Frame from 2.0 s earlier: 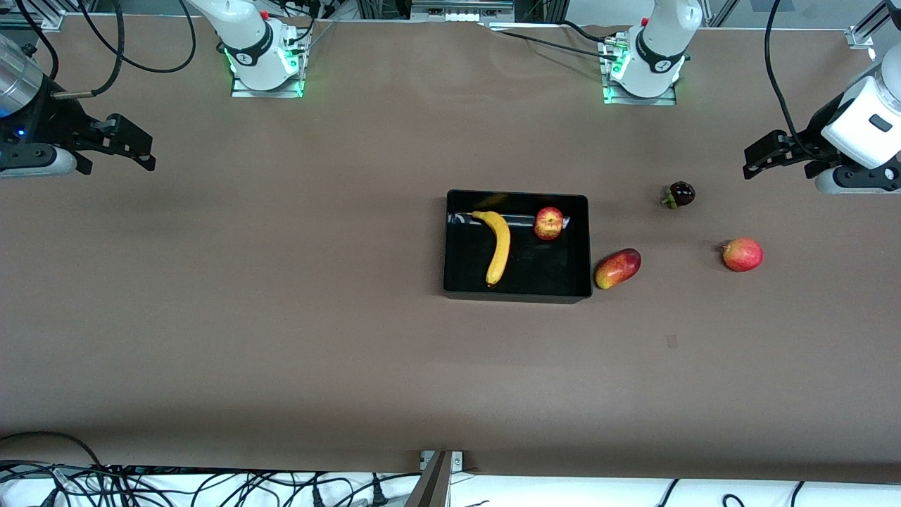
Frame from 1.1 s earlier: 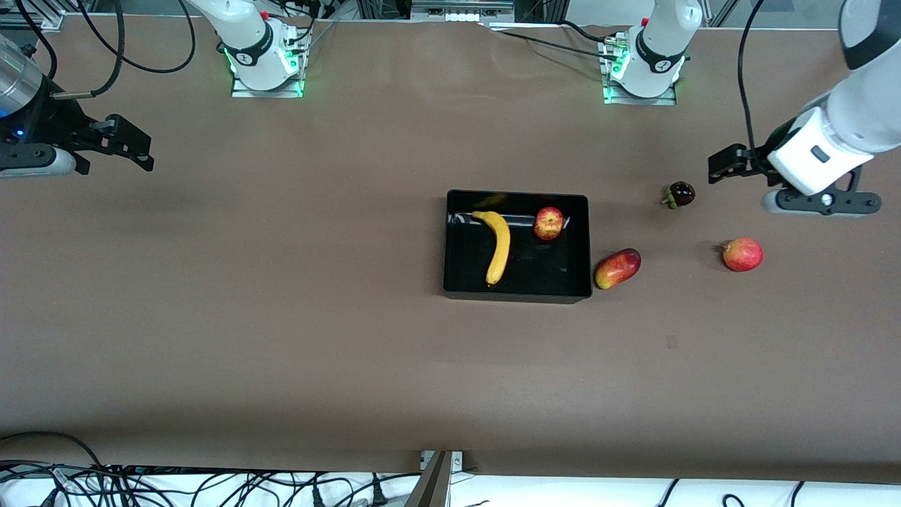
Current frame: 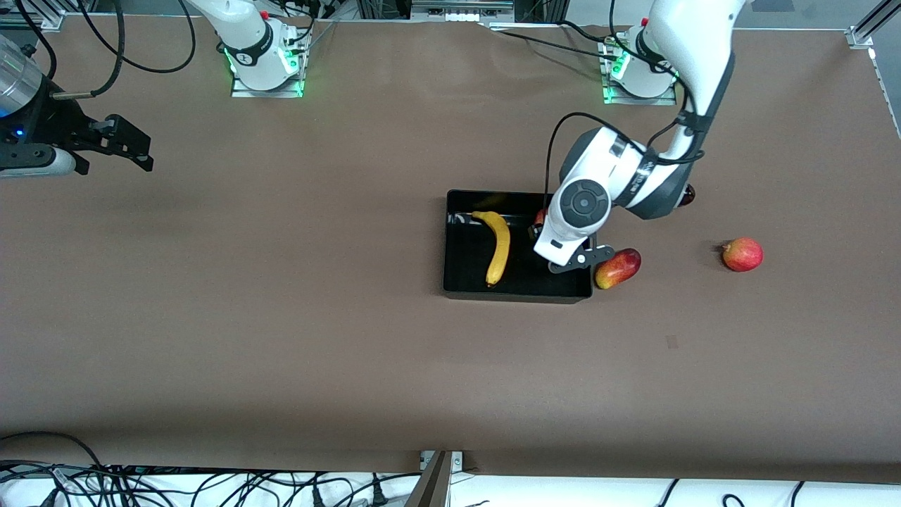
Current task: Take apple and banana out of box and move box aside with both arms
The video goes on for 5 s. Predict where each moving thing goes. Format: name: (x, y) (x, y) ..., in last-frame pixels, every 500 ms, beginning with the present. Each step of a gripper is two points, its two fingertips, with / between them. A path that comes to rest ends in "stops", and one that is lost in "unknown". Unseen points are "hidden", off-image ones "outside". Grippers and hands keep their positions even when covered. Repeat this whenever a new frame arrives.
red-yellow apple: (549, 223) (549, 223) (553, 224) (573, 229) (643, 225) (635, 206) (629, 203) (629, 203) (629, 203) (629, 203) hidden
robot's left gripper: (543, 233)/(581, 222) (536, 225)/(570, 213) (540, 231)/(568, 219) (542, 236)/(572, 221) (632, 229)/(669, 220) (619, 209)/(650, 204) (615, 207)/(652, 202) (582, 215)/(626, 213) (488, 237)/(525, 242) (475, 247)/(508, 251) (488, 252)/(501, 254)

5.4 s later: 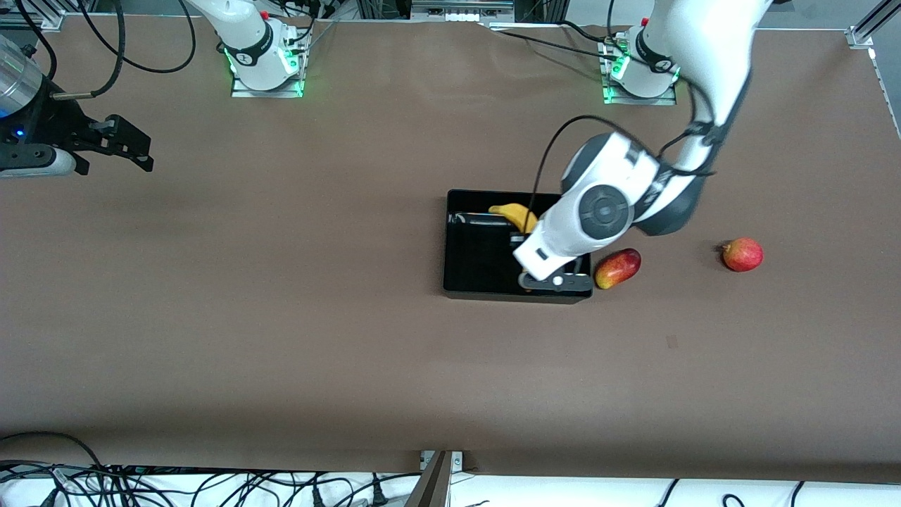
yellow banana: (522, 241) (592, 256) (662, 272) (687, 277) stops
robot's left gripper: (526, 247)/(541, 248) (646, 250)/(662, 250) (690, 279)/(704, 282) (678, 274)/(711, 284) (721, 243)/(772, 258) (771, 195)/(836, 199) (769, 193)/(828, 192) stops
robot's right gripper: (89, 167)/(148, 165) (89, 167)/(148, 165) (89, 167)/(148, 165) (89, 167)/(148, 165) (91, 167)/(150, 164) (100, 168)/(158, 164) (129, 168)/(188, 159) (165, 180)/(220, 168) (273, 202)/(320, 189) (405, 217)/(446, 214) (427, 231)/(464, 229)

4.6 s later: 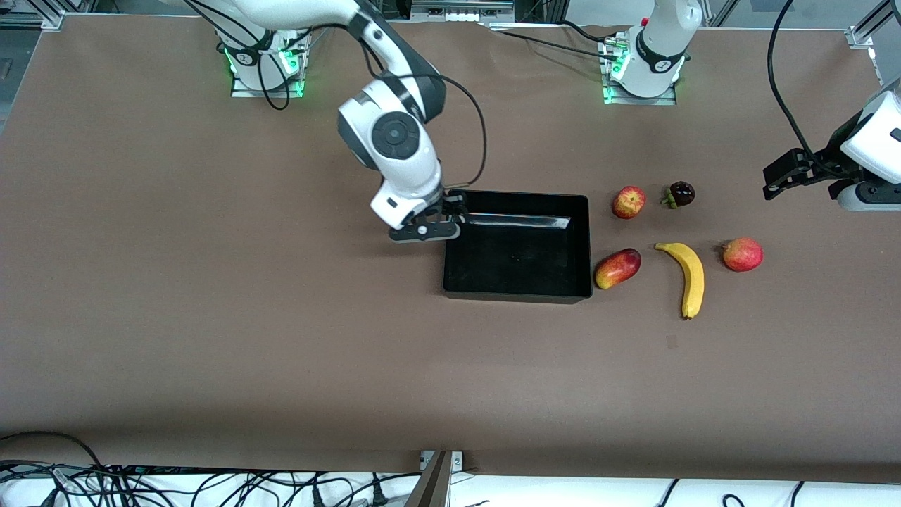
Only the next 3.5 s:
black box: (517, 246) (517, 246) (518, 247) (484, 252) (385, 262) (309, 267) (289, 259) (269, 251)
robot's right gripper: (413, 219)/(453, 216) (429, 232)/(465, 230) (446, 239)/(453, 238) (436, 243)/(438, 243) (344, 255)/(346, 255) (212, 268)/(214, 268) (193, 253)/(195, 253) (186, 254)/(199, 252)

